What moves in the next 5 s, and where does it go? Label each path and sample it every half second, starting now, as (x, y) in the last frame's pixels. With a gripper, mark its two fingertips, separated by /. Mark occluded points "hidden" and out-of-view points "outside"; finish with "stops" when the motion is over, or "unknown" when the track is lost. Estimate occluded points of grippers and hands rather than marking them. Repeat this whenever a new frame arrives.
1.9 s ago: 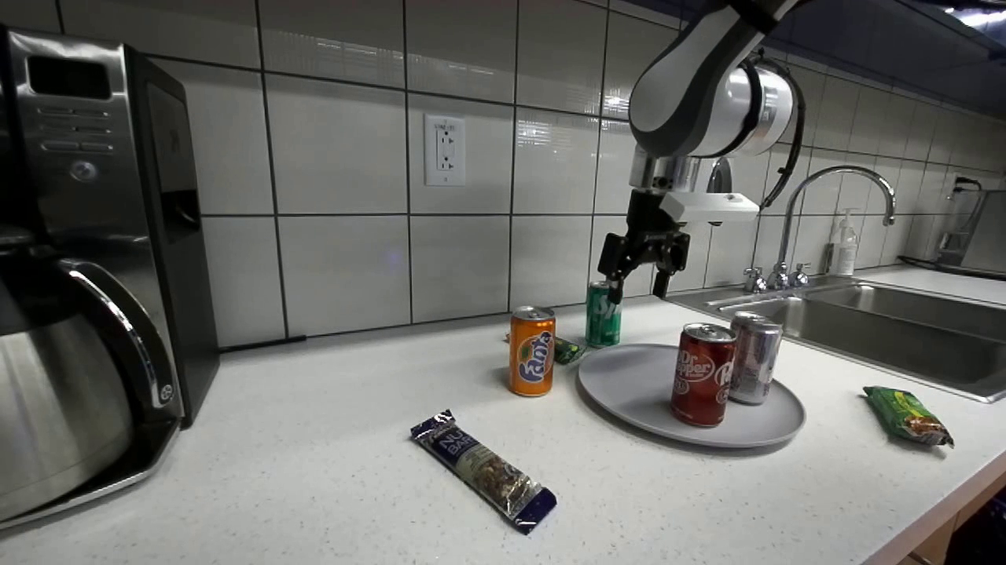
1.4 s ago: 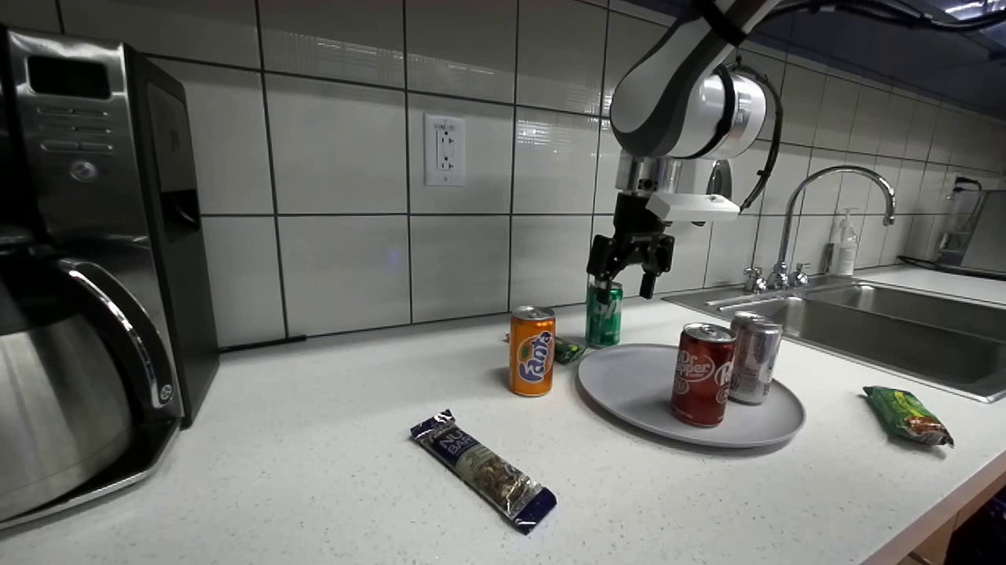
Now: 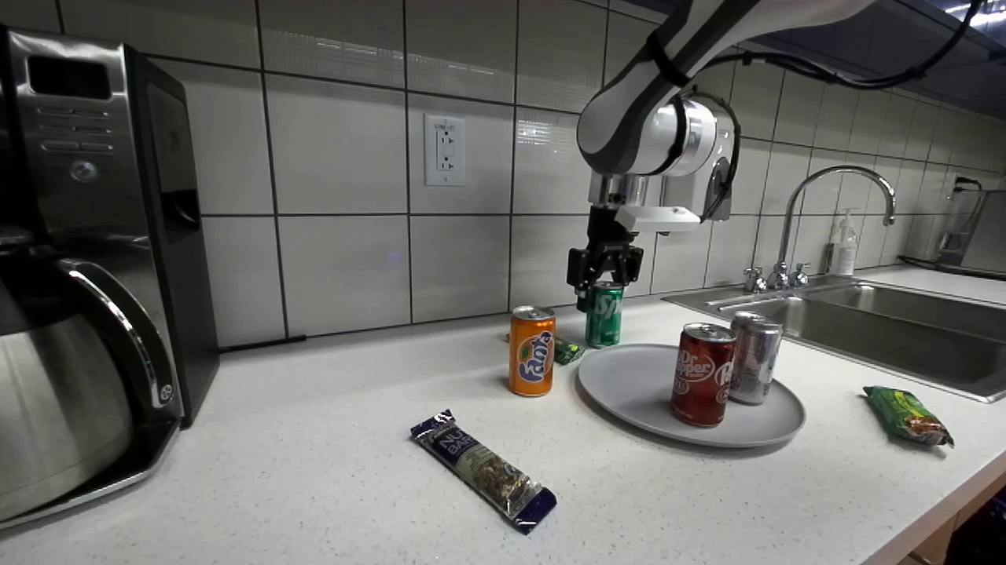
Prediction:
green Sprite can: (604, 314) (599, 312) (594, 307) (595, 302) (610, 307) (632, 314) (652, 324) (662, 331) stops
gripper: (614, 306)/(584, 312) (607, 306)/(584, 311) (601, 300)/(578, 304) (602, 292)/(578, 297) (618, 299)/(593, 304) (641, 306)/(614, 311) (663, 317)/(635, 322) (673, 317)/(638, 323) (674, 305)/(632, 311) (664, 287)/(624, 293) (651, 274)/(616, 282)

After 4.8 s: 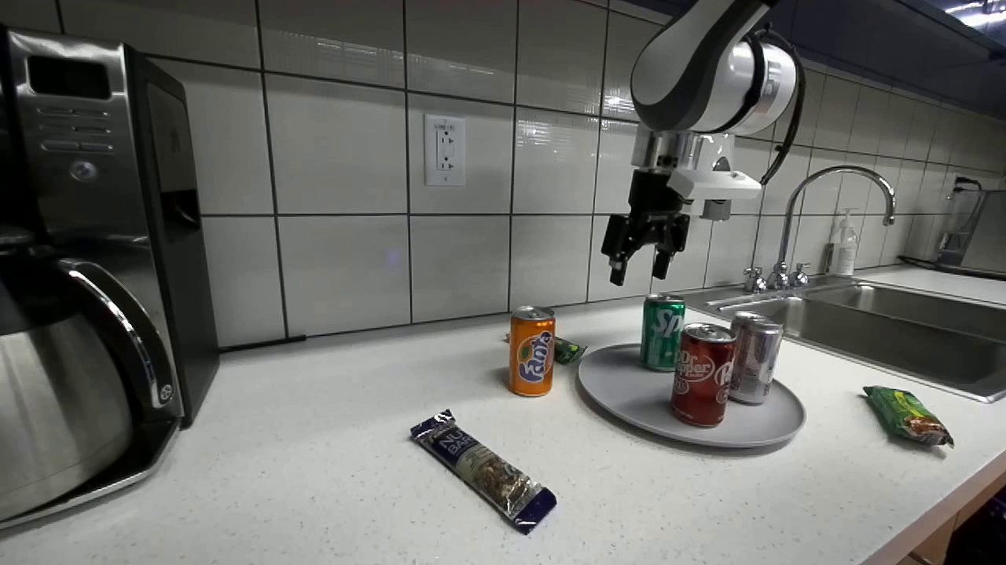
gripper: (656, 278)/(619, 285) (648, 273)/(614, 281) (648, 273)/(615, 282) (632, 272)/(599, 282) (598, 270)/(565, 279) (561, 263)/(527, 273) (528, 269)/(493, 278) (502, 283)/(466, 293) (500, 293)/(464, 304) (503, 305)/(467, 317) (499, 322)/(462, 334)

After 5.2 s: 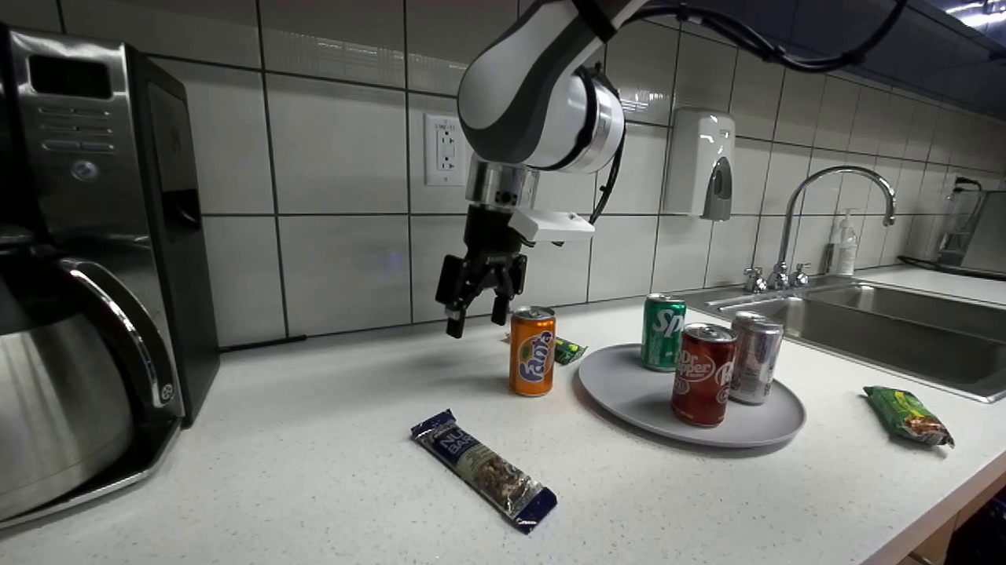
gripper: (495, 324)/(457, 337) (503, 328)/(463, 342) (514, 329)/(475, 344) (516, 325)/(475, 339) (527, 325)/(483, 341) (551, 327)/(505, 344) (564, 326)/(518, 343) (567, 325)/(521, 341) (561, 330)/(525, 342) (558, 331)/(527, 342) (547, 317)/(517, 327)

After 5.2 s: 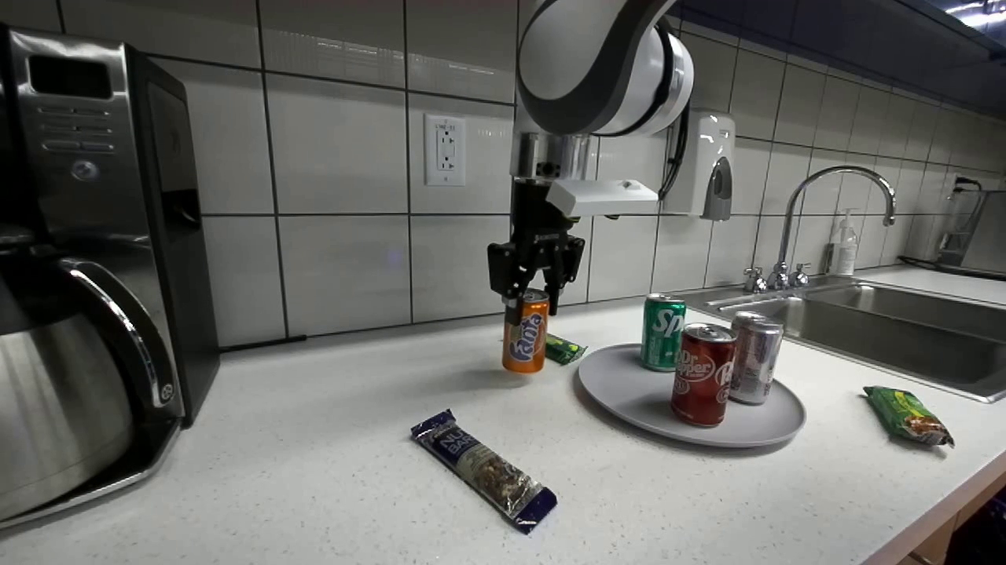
orange Fanta can: (525, 331) (535, 319) (554, 317) (580, 323) (607, 330) (627, 338) (641, 346) (648, 352) stops
gripper: (546, 313)/(515, 324) (554, 303)/(524, 312) (571, 294)/(539, 303) (603, 305)/(569, 313) (630, 313)/(595, 320) (650, 323)/(613, 329) (666, 327)/(628, 333) (679, 320)/(623, 328) (677, 302)/(619, 310) (669, 283)/(611, 291) (661, 279)/(599, 285)

